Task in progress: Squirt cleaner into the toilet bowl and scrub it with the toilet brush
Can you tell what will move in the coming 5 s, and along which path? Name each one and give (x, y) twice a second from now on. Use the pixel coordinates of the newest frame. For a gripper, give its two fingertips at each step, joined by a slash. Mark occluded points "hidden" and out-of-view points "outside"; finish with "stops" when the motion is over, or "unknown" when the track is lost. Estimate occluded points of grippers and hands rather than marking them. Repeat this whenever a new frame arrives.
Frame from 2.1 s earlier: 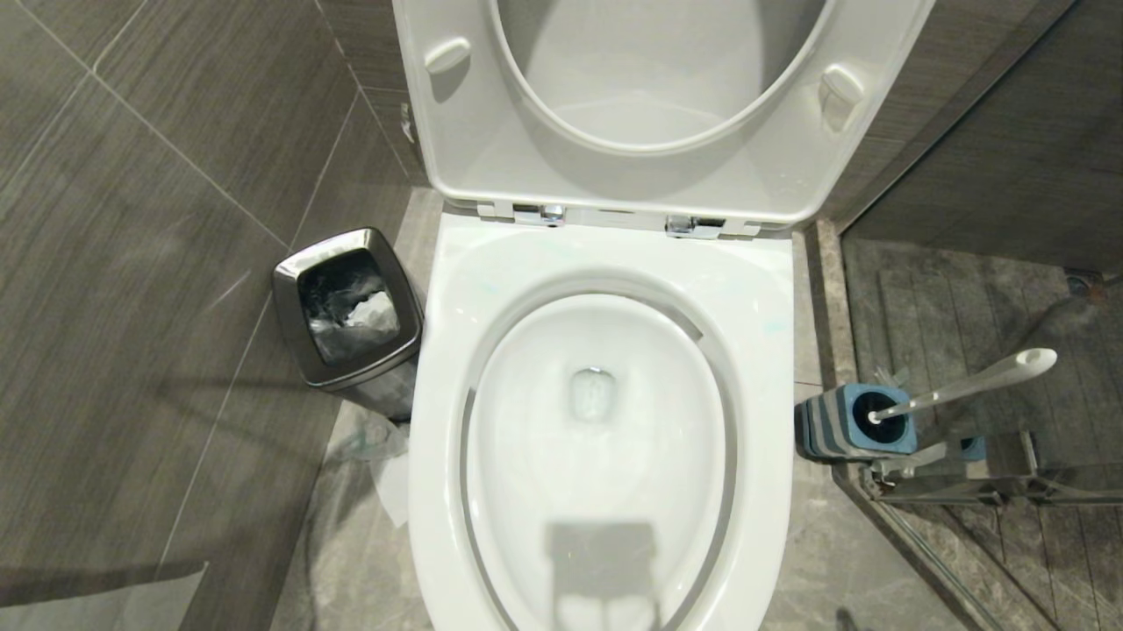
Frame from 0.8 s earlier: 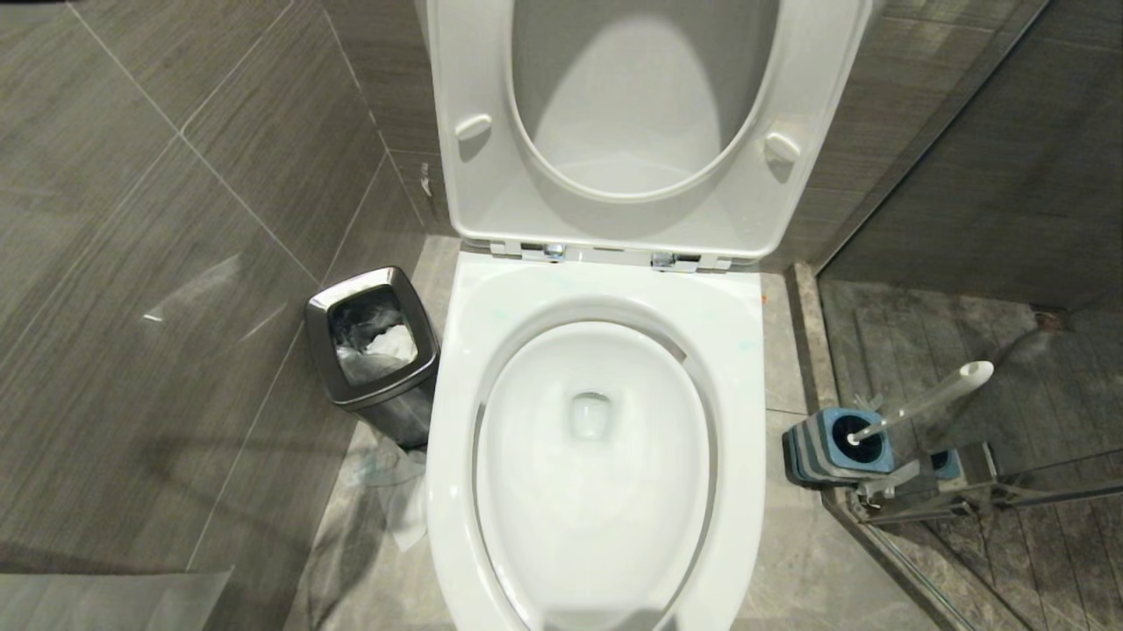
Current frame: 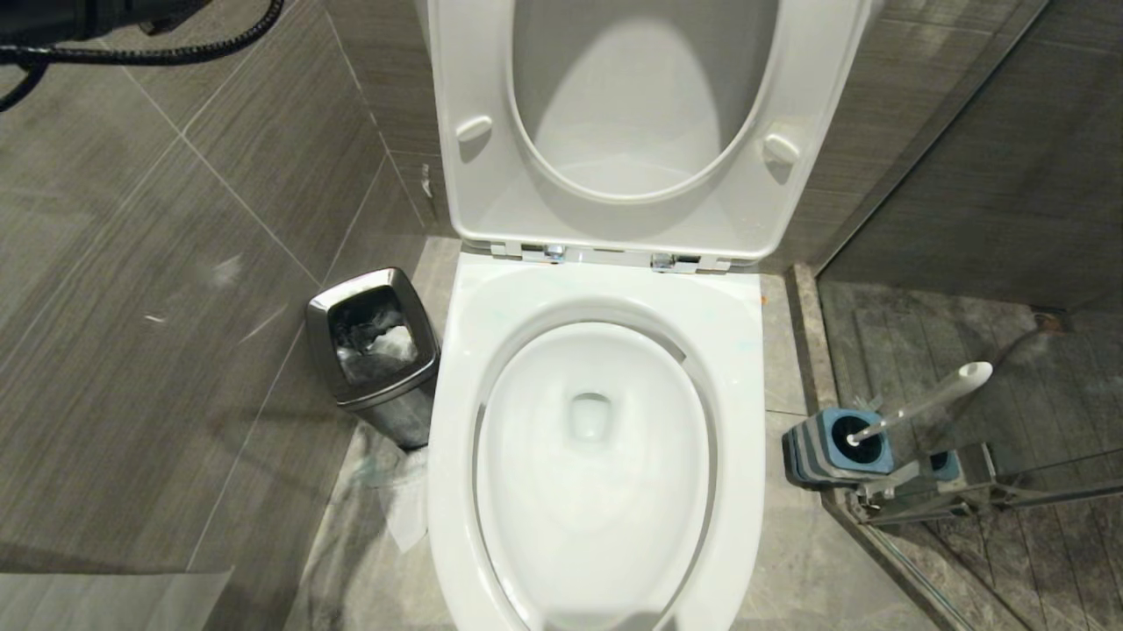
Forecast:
white toilet seat: (635, 105) (635, 105) (635, 105) (635, 105) (635, 105) (635, 105) (635, 105) (641, 105) (652, 102) (664, 102) (677, 120)
robot's left gripper: outside outside outside outside outside (424, 10)/(426, 9) (447, 26)/(448, 26) (455, 45)/(457, 44) (458, 77)/(459, 77) (410, 35)/(411, 35) outside

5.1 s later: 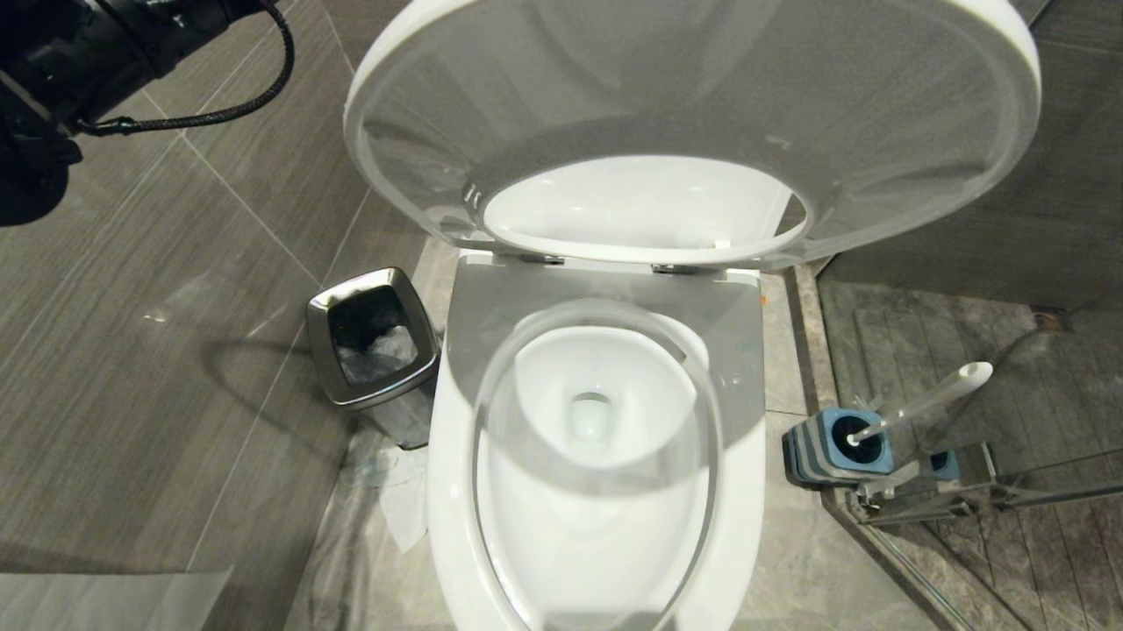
white toilet seat: (681, 126) (679, 208) (670, 298) (659, 346) (651, 380) (645, 406) (640, 424) (637, 435) (634, 442) (631, 449) (628, 453)
white toilet lid: (635, 102) (635, 102) (635, 102) (635, 102) (635, 102) (635, 102) (635, 102) (638, 102) (646, 102) (669, 99) (677, 100)
robot's left gripper: outside outside outside (386, 15)/(388, 15) (407, 31)/(409, 31) (420, 34)/(422, 33) (442, 47)/(444, 47) (463, 57)/(465, 57) (480, 63)/(481, 62) (484, 133)/(485, 133) (430, 66)/(431, 66)

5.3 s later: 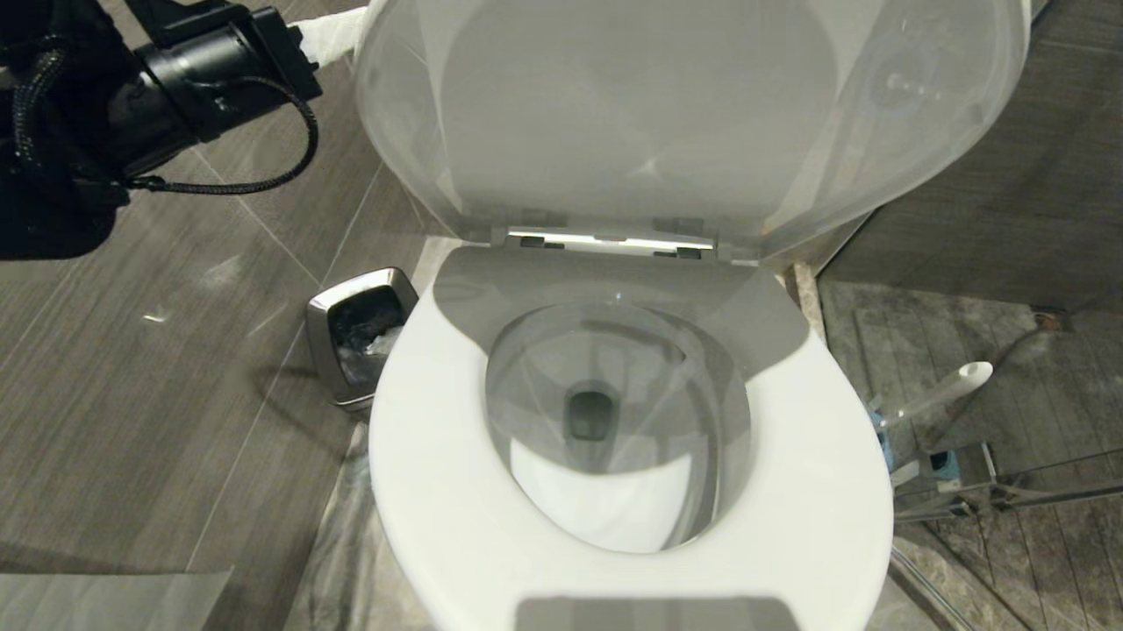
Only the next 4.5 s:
white toilet seat: (626, 456) (626, 459) (625, 462) (623, 464) (617, 457) (611, 451) (605, 445) stops
white toilet lid: (677, 102) (679, 109) (681, 116) (681, 129) (655, 179) (639, 216) (625, 251) (612, 284) (612, 291) (612, 298)
robot's left gripper: (376, 22)/(377, 22) outside (180, 7)/(182, 7) (156, 39)/(159, 40) (160, 35)/(162, 35) (153, 26)/(156, 26) (138, 11)/(140, 12) (152, 43)/(155, 44) (162, 50)/(165, 51) outside

